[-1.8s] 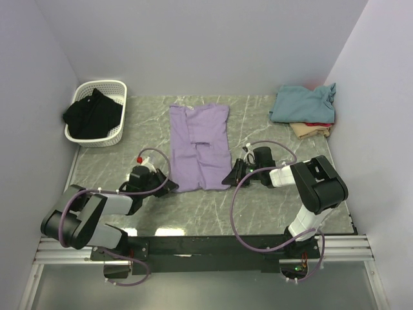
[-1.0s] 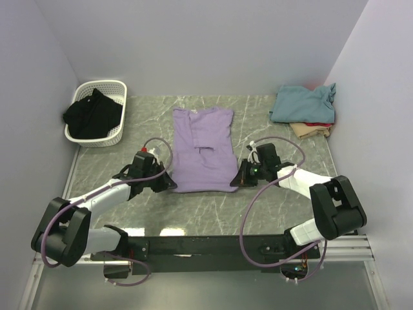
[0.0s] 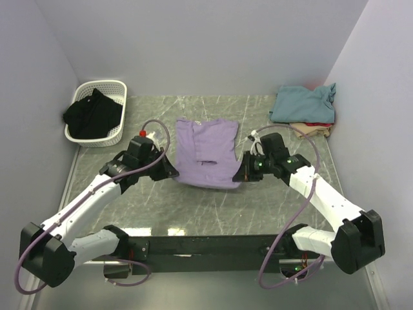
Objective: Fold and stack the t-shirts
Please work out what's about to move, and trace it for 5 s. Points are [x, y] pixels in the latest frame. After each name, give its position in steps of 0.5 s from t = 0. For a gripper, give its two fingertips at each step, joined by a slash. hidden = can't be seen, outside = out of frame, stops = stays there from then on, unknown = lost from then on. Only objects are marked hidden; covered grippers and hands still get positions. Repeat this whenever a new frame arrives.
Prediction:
purple t-shirt: [207, 154] [207, 150] [207, 146] [206, 143] [206, 140] stops
robot's left gripper: [178, 173]/[178, 173] [182, 155]/[182, 155] [180, 137]/[180, 137] [182, 125]/[182, 125] [182, 124]/[182, 124] [169, 119]/[183, 111] [181, 111]/[192, 105] [192, 126]/[202, 120] [189, 116]/[198, 110] [176, 120]/[187, 114] [172, 124]/[184, 118]
robot's right gripper: [233, 179]/[233, 179] [229, 160]/[229, 160] [228, 144]/[228, 144] [228, 129]/[228, 129] [229, 125]/[230, 125] [225, 117]/[237, 123] [220, 114]/[233, 118] [212, 125]/[224, 129] [215, 111]/[228, 116] [227, 116]/[240, 123] [226, 126]/[239, 132]

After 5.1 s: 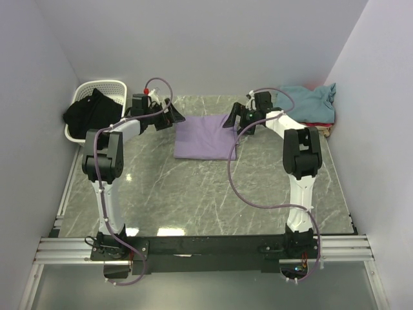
purple t-shirt: [206, 138] [202, 138] [205, 141] [206, 141] [206, 141] [206, 141] [206, 141] [206, 141] [206, 141] [206, 141] [198, 142]
robot's left gripper: [173, 125]/[185, 119] [176, 126]/[188, 120] [174, 132]/[186, 126] [176, 122]/[187, 117] [198, 122]/[206, 118] [195, 127]/[203, 122] [187, 126]/[196, 122] [173, 112]/[186, 109] [154, 134]/[171, 130] [148, 143]/[166, 138] [148, 145]/[166, 139]
robot's right gripper: [223, 127]/[236, 133] [217, 131]/[222, 133] [228, 140]/[228, 140] [230, 132]/[242, 136] [224, 122]/[230, 125] [226, 128]/[231, 130] [232, 129]/[237, 131] [234, 127]/[250, 133] [234, 149]/[250, 155] [225, 139]/[239, 146] [208, 141]/[221, 146]

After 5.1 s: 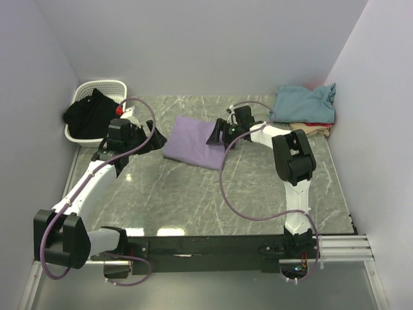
purple t-shirt: [196, 143] [193, 139] [226, 114] [275, 98] [287, 98] [294, 99] [293, 101] [293, 102] [294, 103] [295, 104] [299, 107]
robot's left gripper: [148, 145]/[166, 139] [149, 146]/[167, 141] [155, 146]/[171, 142] [159, 147]/[176, 143] [162, 146]/[178, 142] [169, 147]/[185, 143] [171, 145]/[186, 142] [172, 147]/[188, 143] [173, 148]/[188, 144] stops
robot's right gripper: [207, 144]/[217, 148] [209, 146]/[209, 146] [243, 87]/[243, 87] [292, 91]/[293, 92] [308, 100]/[309, 100] [316, 98]/[317, 99] [309, 97]/[317, 109] [300, 101]/[310, 114] [299, 106]/[303, 110] [305, 113]/[305, 113] [326, 102]/[329, 108]

